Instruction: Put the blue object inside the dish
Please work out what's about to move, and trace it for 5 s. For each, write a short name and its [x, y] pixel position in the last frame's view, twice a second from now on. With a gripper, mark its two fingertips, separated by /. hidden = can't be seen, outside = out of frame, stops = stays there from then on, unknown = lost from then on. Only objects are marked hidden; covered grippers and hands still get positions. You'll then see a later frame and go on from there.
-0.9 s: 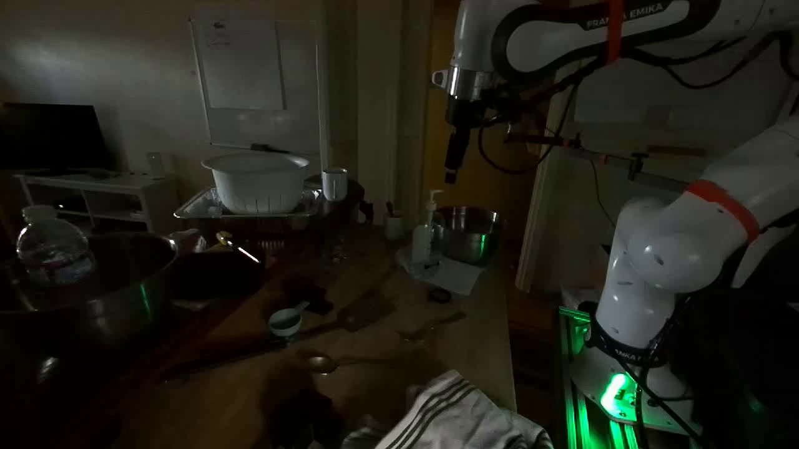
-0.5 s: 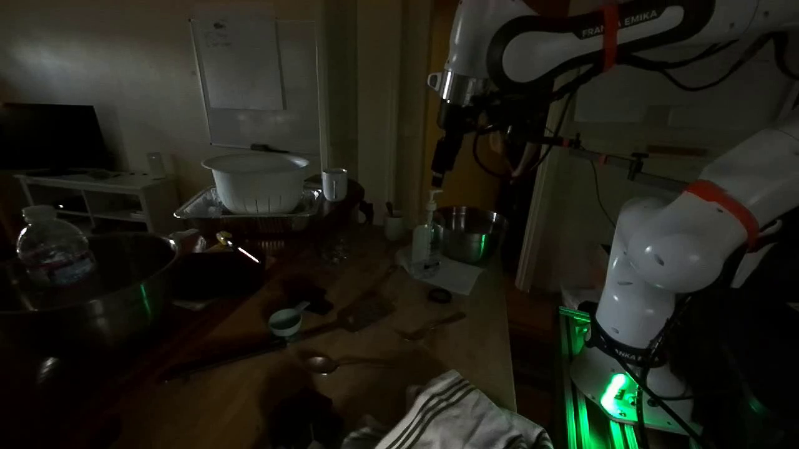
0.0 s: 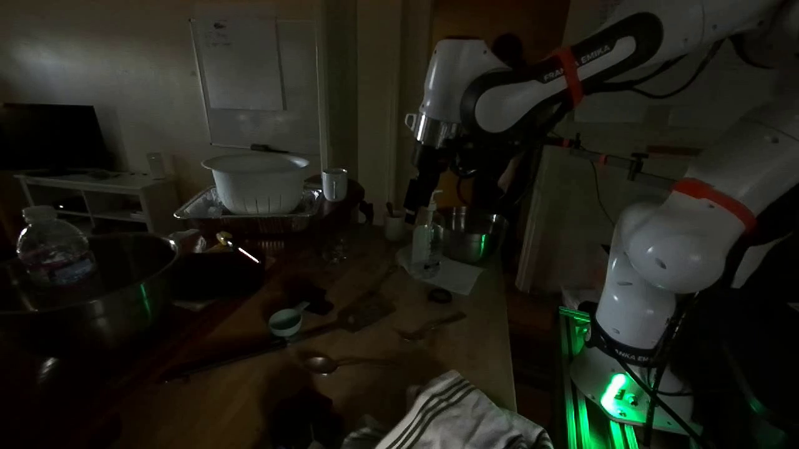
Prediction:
light blue measuring cup: [287, 322] [287, 322] [287, 322] [287, 322] [287, 322] [287, 322] [286, 322] [286, 322] [284, 324] [285, 317] [320, 288]
black robot gripper: [408, 223]/[413, 213] [405, 234]/[410, 224] [389, 251]/[394, 239] [372, 269]/[378, 255] [347, 280]/[355, 264] [324, 291]/[332, 274] [313, 310]/[313, 291] [308, 316]/[302, 300] [304, 314]/[297, 304] [305, 303]/[300, 297] [337, 274]/[332, 269]

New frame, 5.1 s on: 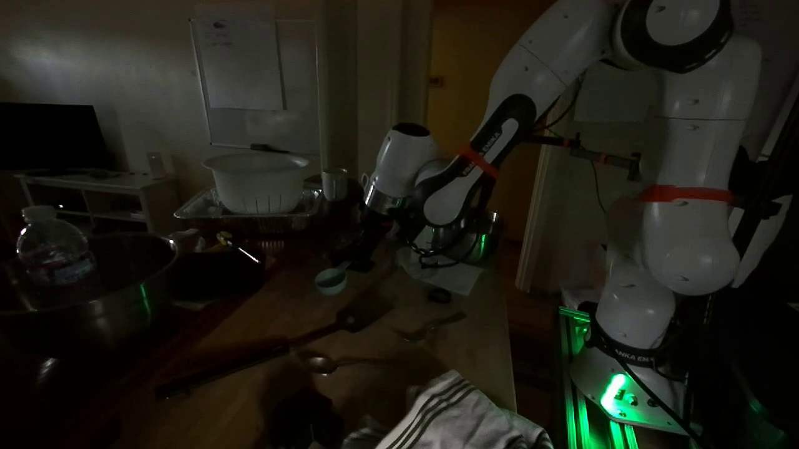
light blue measuring cup: [332, 279] [332, 238] [320, 217] [307, 203] [295, 201] [283, 199] [266, 209] [258, 207] [260, 205] [243, 222] [201, 257]
black robot gripper: [348, 267]/[343, 262] [348, 227]/[345, 222] [339, 208]/[335, 202] [328, 196]/[325, 189] [317, 195]/[313, 189] [306, 195]/[302, 189] [289, 204]/[286, 198] [281, 201]/[277, 195] [283, 200]/[279, 193] [266, 212]/[262, 206] [225, 244]/[220, 238]

